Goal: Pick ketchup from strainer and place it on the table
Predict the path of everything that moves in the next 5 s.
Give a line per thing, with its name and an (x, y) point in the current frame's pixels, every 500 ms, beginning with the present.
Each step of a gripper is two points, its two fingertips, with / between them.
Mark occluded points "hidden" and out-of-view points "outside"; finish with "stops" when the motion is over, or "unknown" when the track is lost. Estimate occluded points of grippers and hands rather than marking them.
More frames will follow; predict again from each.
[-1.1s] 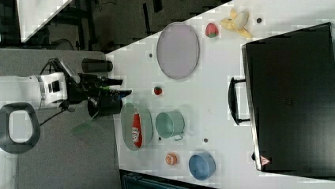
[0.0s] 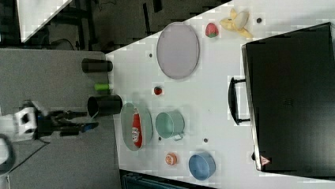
red ketchup bottle: (137, 129) (137, 129) (137, 129) (137, 129) (137, 129) (137, 130) (120, 131) (103, 133) (109, 124) (127, 110) (146, 95)
black robot gripper: (98, 125)/(87, 114) (104, 130)/(95, 126) (114, 133)/(107, 134) (131, 129)/(125, 130) (140, 128)/(135, 129) (141, 130)/(137, 130) (124, 132)/(120, 132) (108, 134)/(103, 134) (114, 126)/(109, 125) (133, 112)/(128, 111) (151, 97)/(147, 96)

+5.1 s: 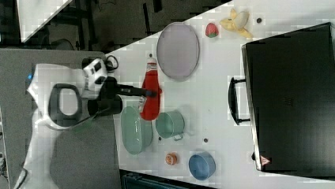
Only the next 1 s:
red ketchup bottle: (150, 92) (175, 102) (197, 112)
black robot gripper: (156, 94)/(152, 93) (178, 104)/(174, 103) (197, 113)/(195, 112)

